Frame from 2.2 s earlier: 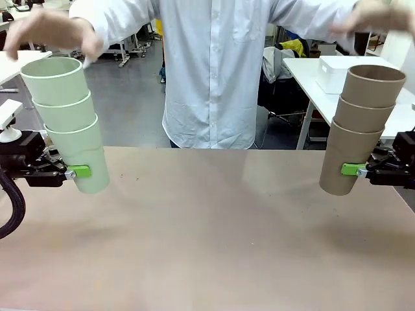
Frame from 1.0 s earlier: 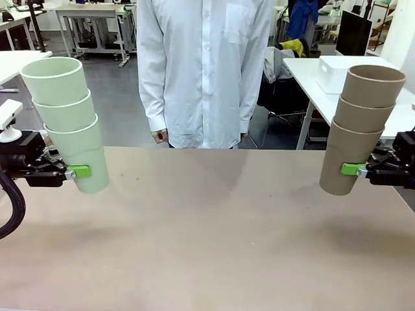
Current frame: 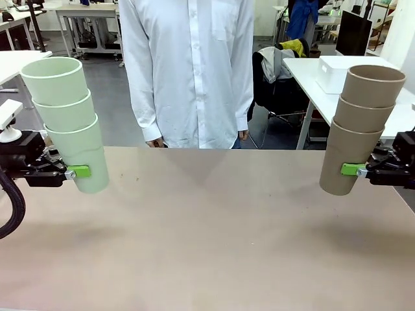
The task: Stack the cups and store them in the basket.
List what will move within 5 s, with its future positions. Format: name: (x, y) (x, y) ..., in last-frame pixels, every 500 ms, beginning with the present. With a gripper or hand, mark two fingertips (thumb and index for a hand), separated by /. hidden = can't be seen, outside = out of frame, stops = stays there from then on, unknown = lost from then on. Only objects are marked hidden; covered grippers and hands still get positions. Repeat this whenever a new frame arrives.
white plastic basket: (355, 75) (355, 75) (355, 75) (355, 75) (355, 75) (355, 75) (355, 75) (355, 75) (348, 69) (340, 63) (326, 49)
hand on the left: (162, 146)/(156, 148) (158, 143)/(152, 145) (162, 144)/(156, 146) (179, 143)/(176, 147) (219, 135)/(215, 140) (257, 119)/(252, 121) (311, 87)/(310, 92) (366, 55)/(368, 62) (372, 53)/(373, 62) (379, 51)/(377, 62) (347, 41)/(344, 48)
hand on the right: (241, 137)/(244, 139) (234, 143)/(238, 144) (237, 132)/(240, 135) (242, 111)/(243, 115) outside outside outside (305, 66)/(300, 69) outside outside (312, 26)/(310, 33)

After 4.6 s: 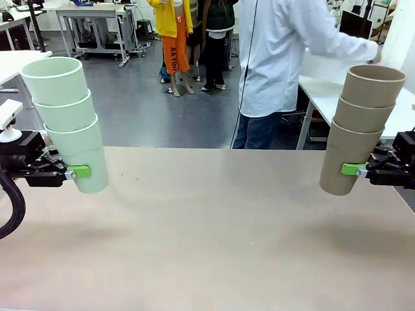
white plastic basket: (338, 62) (324, 49) (316, 52) (304, 62) (279, 82) (258, 94) (230, 117) (219, 161) (218, 172) stops
hand on the left: (380, 51)/(378, 62) (343, 42)/(340, 48) (324, 46)/(320, 51) (297, 55)/(292, 61) (247, 66)/(246, 75) (207, 75)/(204, 85) (172, 93)/(169, 100) (148, 133)/(152, 142) (141, 143)/(148, 152) (140, 146)/(147, 154) (139, 146)/(146, 153)
hand on the right: outside (313, 27)/(311, 33) (318, 31)/(315, 36) (321, 40)/(318, 49) (314, 58)/(308, 68) (304, 71)/(298, 81) (290, 94)/(284, 106) (291, 139)/(285, 152) (293, 150)/(287, 162) stops

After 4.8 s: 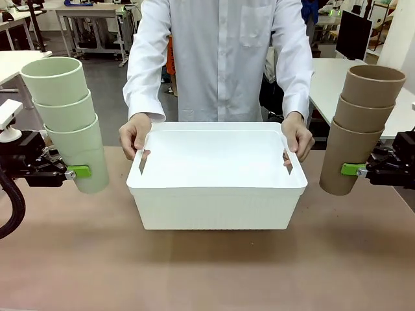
stack of brown cups: (359, 127) (359, 127) (359, 125) (359, 120) (349, 114) (300, 108) (250, 129) (236, 152) (222, 176) (228, 184) (233, 192)
white plastic basket: (217, 175) (218, 175) (219, 175) (219, 175) (220, 174) (220, 173) (223, 172) stops
hand on the left: (138, 148)/(146, 155) (140, 144)/(147, 150) (144, 138)/(149, 145) (151, 129)/(153, 137) (157, 122)/(156, 131) (159, 123)/(156, 132) (163, 123)/(160, 132) (165, 123)/(161, 133) (168, 122)/(163, 133) (167, 127)/(162, 137) (165, 132)/(161, 141)
hand on the right: (294, 150)/(287, 163) (296, 155)/(289, 168) (298, 161)/(290, 174) (300, 168)/(290, 180) (302, 174)/(290, 185) (303, 175)/(291, 186) (306, 177)/(294, 186) (308, 176)/(296, 184) (309, 175)/(297, 183) (308, 177)/(295, 182) (306, 179)/(294, 181)
robot's right gripper: (330, 151)/(340, 168) (330, 151)/(340, 168) (330, 151)/(340, 168) (330, 152)/(340, 168) (330, 136)/(338, 153) (293, 136)/(293, 154) (260, 148)/(254, 166) (246, 169)/(239, 188) (242, 185)/(236, 206) (241, 193)/(237, 215) (247, 182)/(242, 206)

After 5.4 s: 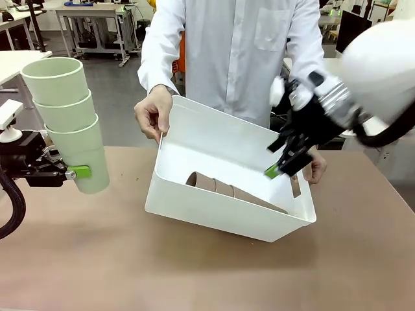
stack of green cups: (70, 122) (70, 122) (70, 122) (70, 122) (70, 122) (70, 122) (72, 113) (83, 86) (141, 66) (198, 95) (224, 118)
stack of brown cups: (234, 200) (235, 193) (235, 190) (234, 190) (232, 187) (221, 183) (204, 191) (204, 191) stops
white plastic basket: (226, 172) (227, 170) (228, 168) (227, 168) (226, 165) (227, 159) (229, 158) (227, 160) (224, 162) stops
hand on the left: (164, 131)/(160, 140) (154, 135)/(155, 142) (148, 137)/(152, 144) (147, 136)/(152, 143) (143, 139)/(149, 146) (138, 149)/(147, 155) (142, 159)/(152, 163) (139, 160)/(149, 164) stops
hand on the right: (308, 178)/(296, 180) (310, 158)/(299, 163) (310, 147)/(300, 153) (307, 148)/(298, 154) (305, 137)/(298, 144) (300, 112)/(298, 123) (297, 105)/(297, 115) (296, 110)/(295, 119) (294, 113)/(292, 122) (296, 116)/(295, 125) (295, 118)/(294, 126)
robot's left gripper: (92, 170)/(104, 149) (92, 170)/(104, 149) (92, 170)/(104, 149) (92, 170)/(104, 149) (92, 170)/(104, 149) (92, 170)/(104, 149) (92, 170)/(104, 149) (96, 141)/(105, 121) (137, 121)/(141, 101) (178, 137)/(176, 117) (204, 153)/(200, 133)
robot's right gripper: (267, 156)/(264, 179) (338, 104)/(340, 123) (389, 107)/(400, 123) (385, 107)/(394, 123) stops

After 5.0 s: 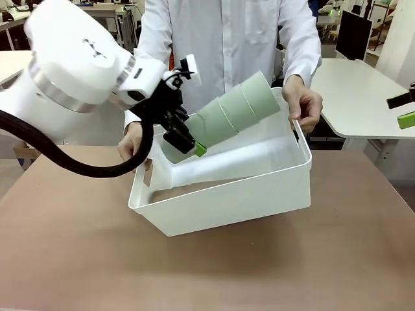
stack of green cups: (224, 118) (229, 129) (229, 140) (221, 150) (213, 159) (212, 162) (209, 161) (207, 156) (209, 150) (213, 133) (219, 106)
white plastic basket: (224, 163) (225, 163) (225, 163) (225, 164) (225, 165) (225, 163) (224, 160) (224, 155) (226, 149) (228, 133) (230, 110)
hand on the left: (138, 162)/(148, 166) (139, 162)/(149, 165) (139, 162)/(149, 165) (139, 163)/(149, 166) (138, 162)/(148, 166) (137, 157)/(148, 162) (137, 142)/(146, 149) (137, 123)/(145, 131) (139, 118)/(148, 126) (148, 103)/(155, 111) (165, 82)/(169, 90)
hand on the right: (295, 118)/(294, 126) (295, 116)/(293, 124) (294, 116)/(293, 124) (294, 118)/(292, 126) (294, 119)/(292, 126) (296, 117)/(294, 125) (301, 120)/(296, 129) (308, 125)/(300, 134) (308, 117)/(301, 126) (304, 102)/(297, 113) (294, 83)/(289, 95)
robot's left gripper: (204, 153)/(200, 133) (213, 161)/(208, 142) (213, 171)/(207, 152) (214, 178)/(208, 157) (213, 170)/(208, 148) (188, 145)/(186, 125) (104, 104)/(113, 88) (23, 104)/(40, 88) (25, 106)/(42, 90) stops

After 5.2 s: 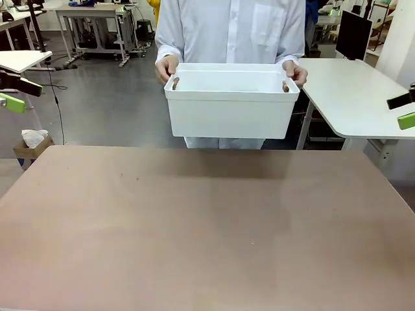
stack of green cups: (222, 95) (223, 91) (233, 87) (266, 79) (290, 70) hidden hidden hidden hidden hidden hidden
white plastic basket: (231, 100) (236, 98) (250, 93) (276, 78) (305, 59) (315, 48) (325, 54) (346, 69) (353, 74) stops
hand on the left: (171, 73)/(175, 82) (178, 74)/(182, 82) (191, 73)/(194, 84) (239, 62)/(242, 72) (294, 50)/(297, 57) (320, 44)/(321, 49) (339, 50)/(336, 56) (365, 66)/(363, 72) (371, 69)/(372, 78) (350, 79)/(351, 87) (314, 94)/(313, 101)
hand on the right: (290, 76)/(285, 87) (289, 76)/(285, 87) (294, 67)/(290, 78) (308, 50)/(303, 60) (320, 34)/(316, 42) (316, 25)/(313, 32) (317, 32)/(314, 38) (337, 46)/(332, 51) outside outside outside

